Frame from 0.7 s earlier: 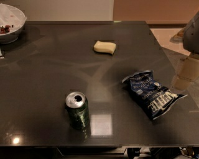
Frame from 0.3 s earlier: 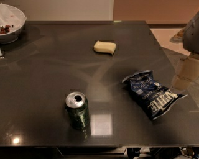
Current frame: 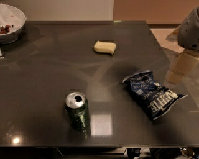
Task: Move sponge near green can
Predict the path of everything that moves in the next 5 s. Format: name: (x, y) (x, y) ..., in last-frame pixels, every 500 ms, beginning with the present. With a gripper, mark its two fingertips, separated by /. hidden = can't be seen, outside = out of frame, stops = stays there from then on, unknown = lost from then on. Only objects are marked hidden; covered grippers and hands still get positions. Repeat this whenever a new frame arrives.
yellow sponge: (105, 47) (105, 47) (105, 47) (105, 47) (105, 47) (105, 47) (105, 47) (104, 47) (103, 48) (102, 48) (101, 50)
robot gripper: (169, 85)/(167, 39) (155, 75)/(158, 35) (141, 66)/(148, 32) (128, 60)/(137, 31) (117, 57)/(127, 32) (111, 58)/(120, 35) (108, 58)/(116, 37) (106, 58)/(113, 39) (106, 55)/(111, 43) (106, 54)/(109, 45) (107, 54)/(109, 46)

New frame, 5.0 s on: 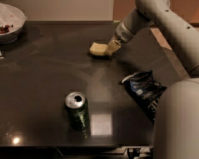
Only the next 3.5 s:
yellow sponge: (101, 50) (99, 54) (96, 62) (91, 72) (86, 82) (85, 85) (84, 87) (84, 89)
robot gripper: (107, 54)/(109, 46) (106, 59)/(108, 50) (104, 66)/(104, 57) (100, 76)/(99, 66) (97, 85)/(94, 74) (96, 89)/(93, 77) (94, 93)/(91, 79) (94, 96)/(90, 80)

